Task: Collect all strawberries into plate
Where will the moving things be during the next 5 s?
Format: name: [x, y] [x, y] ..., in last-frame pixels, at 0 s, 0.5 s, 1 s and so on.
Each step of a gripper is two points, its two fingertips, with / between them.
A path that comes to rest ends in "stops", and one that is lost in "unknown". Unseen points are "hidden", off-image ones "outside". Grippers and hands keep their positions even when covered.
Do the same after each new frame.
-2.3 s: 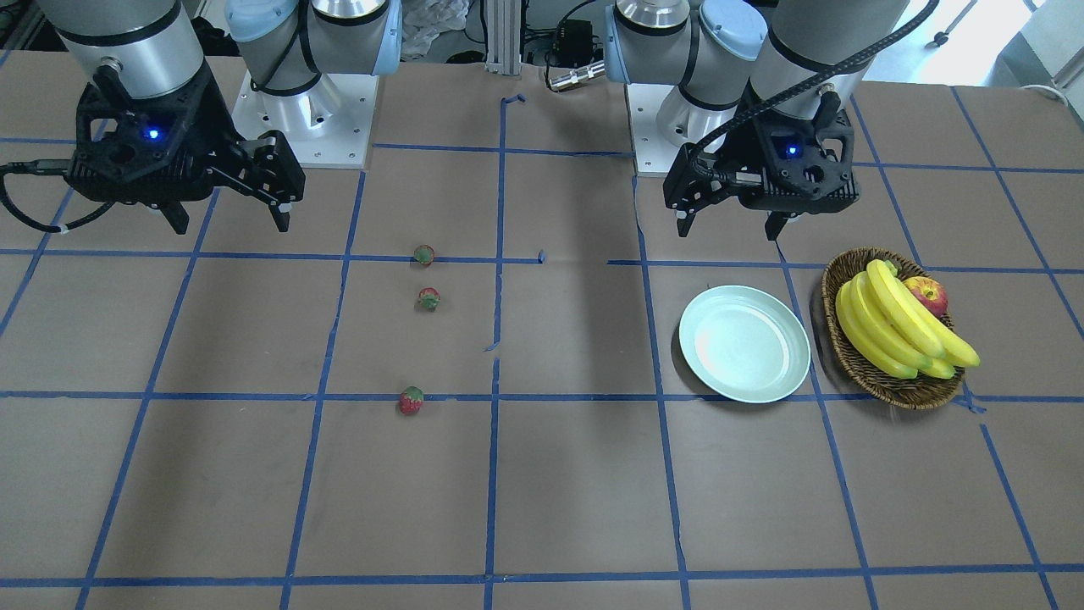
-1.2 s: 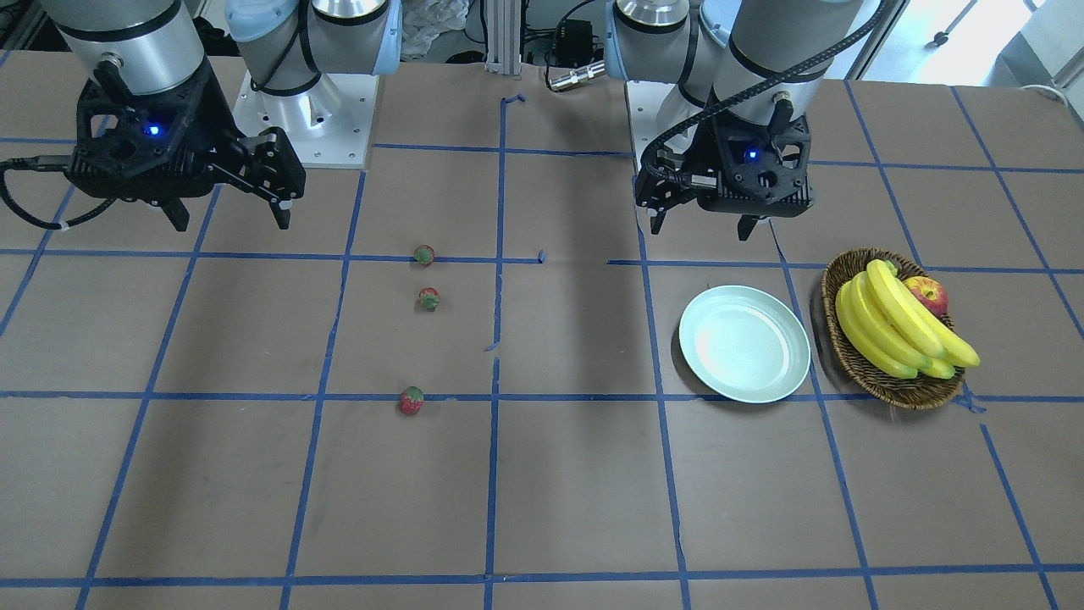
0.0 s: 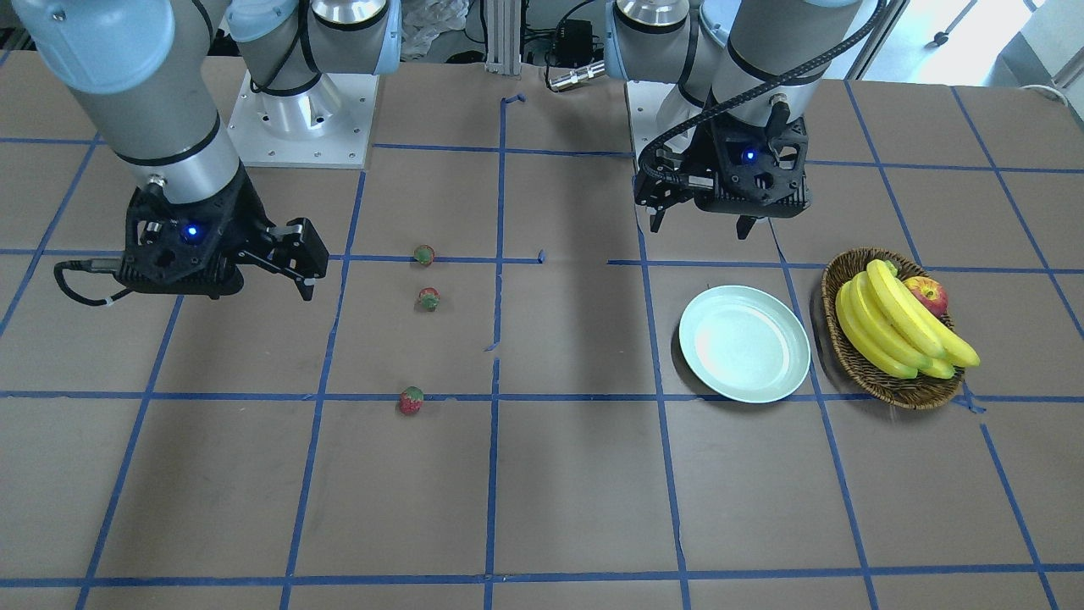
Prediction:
red strawberry: [410, 402] [410, 402] [410, 402] [410, 402] [464, 385] [532, 359] [577, 330] [610, 314] [615, 330] stops
robot's left gripper: [737, 232]/[659, 226] [733, 232]/[655, 227] [729, 233]/[652, 227] [727, 232]/[650, 227] [727, 232]/[650, 227] [726, 232]/[649, 227] [726, 232]/[649, 227] [726, 232]/[649, 227] [725, 232]/[648, 227] [718, 234]/[643, 228] [714, 234]/[639, 227]
robot's right gripper: [308, 295]/[225, 294] [362, 371]/[294, 369] [418, 398]/[359, 394] [431, 403]/[387, 399] [446, 405]/[425, 402] [553, 356]/[533, 353] [582, 334]/[559, 332] [562, 348]/[504, 339] [448, 334]/[389, 327] [454, 298]/[400, 295] [457, 297]/[412, 297]

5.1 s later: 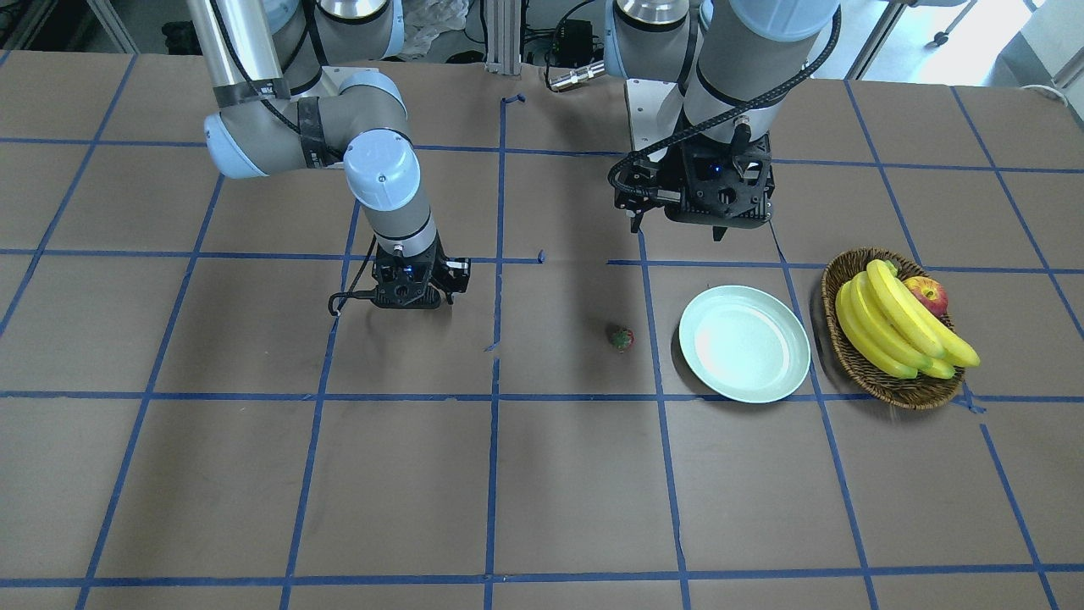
red strawberry: hidden hidden hidden [423, 256] hidden hidden hidden hidden hidden [512, 322] [512, 322]
robot's right gripper: [452, 298]/[416, 298] [469, 320]/[449, 319] [556, 318]/[536, 317] [571, 317]/[520, 312] [467, 288]/[411, 280] [445, 262]/[393, 256] [440, 260]/[413, 257] [468, 296]/[449, 294] [520, 313]/[500, 310] [529, 309]/[479, 302] [445, 306]/[384, 297]

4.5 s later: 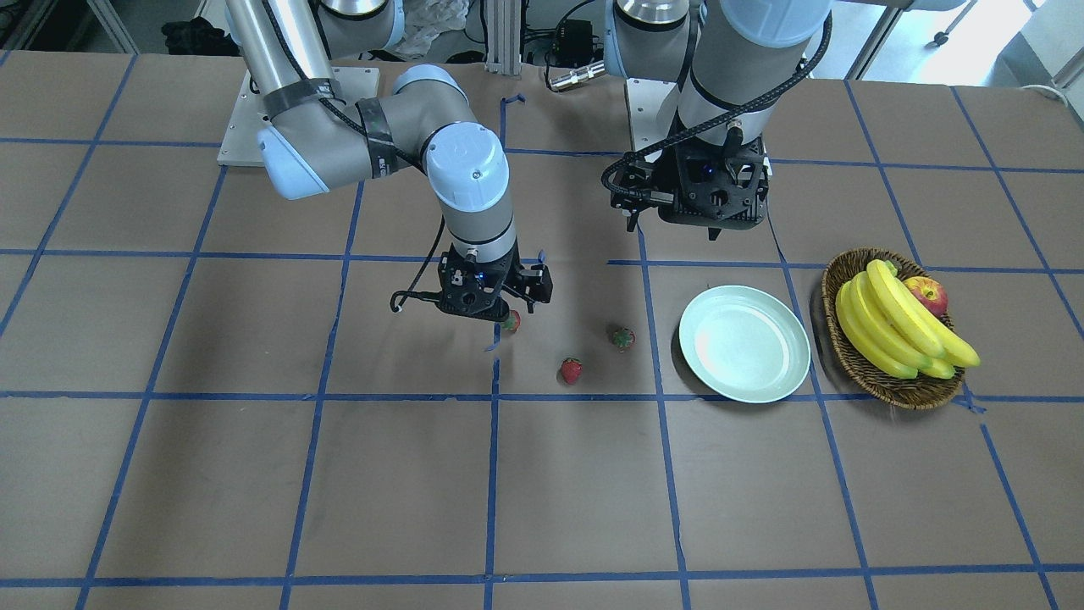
robot's left gripper: [709, 233]/[635, 226] [709, 233]/[635, 226] [709, 233]/[635, 226] [694, 266]/[623, 262] [665, 303]/[606, 300] [658, 318]/[603, 316] [646, 342]/[609, 340] [640, 346]/[612, 345] [655, 347]/[636, 346] [724, 335]/[704, 332] [740, 332]/[684, 323]
robot's right gripper: [526, 308]/[474, 299] [432, 308]/[370, 298] [282, 283]/[206, 278] [214, 249]/[122, 241] [218, 221]/[127, 214] stops

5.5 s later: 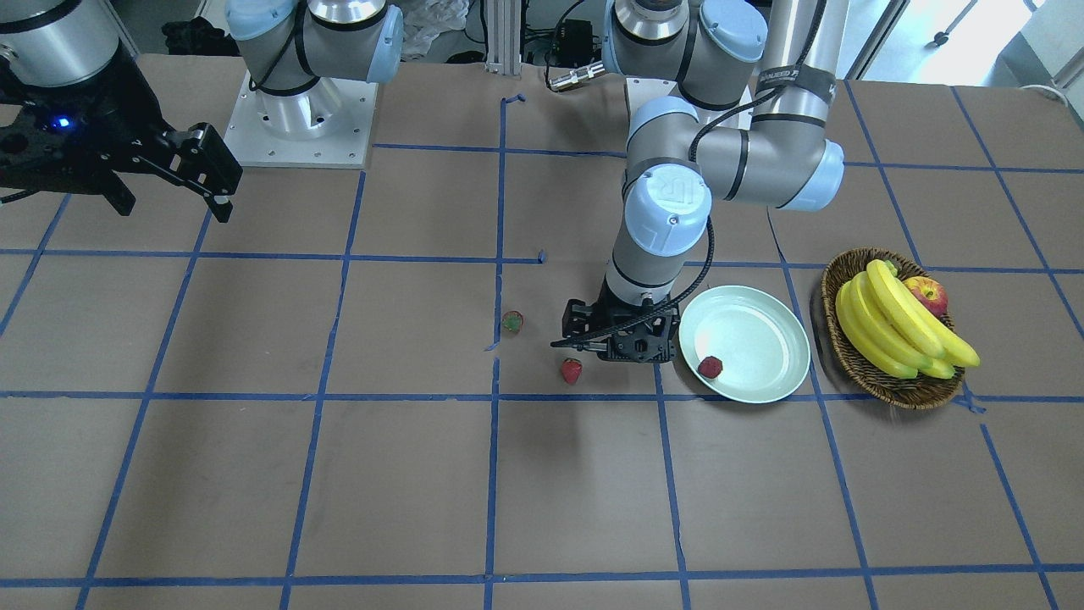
red strawberry: [571, 369] hidden hidden hidden hidden hidden [727, 349] stops
robot's left gripper: [643, 346]/[584, 344] [595, 365]/[546, 365] [582, 369]/[558, 369] [626, 373]/[606, 373] [731, 349]/[711, 347] [742, 336]/[714, 333] [660, 334]/[599, 334] [566, 321]/[510, 326] [536, 321]/[500, 323] [533, 323]/[501, 324] [527, 324]/[508, 325]

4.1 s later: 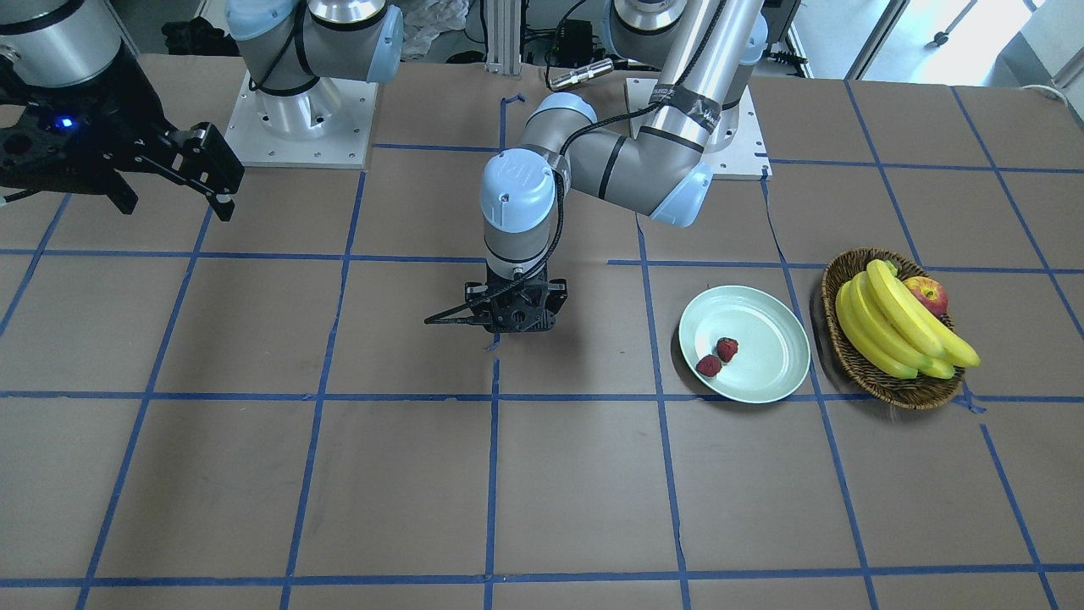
robot's left gripper: [535, 322]/[500, 324] [533, 323]/[500, 324] [536, 327]/[516, 328] [664, 342]/[644, 341] [749, 321]/[729, 318] [781, 323]/[739, 315] [809, 311]/[739, 302] [761, 261]/[680, 252] [747, 241]/[664, 231] stops
robot's right gripper: [226, 214]/[136, 207] [226, 214]/[136, 207] [226, 214]/[136, 207] [226, 215]/[136, 208] [225, 215]/[135, 208] [226, 215]/[136, 209] [228, 216]/[138, 209] [230, 216]/[139, 209] [228, 197]/[136, 191] [218, 178]/[123, 172] [215, 205]/[112, 210]

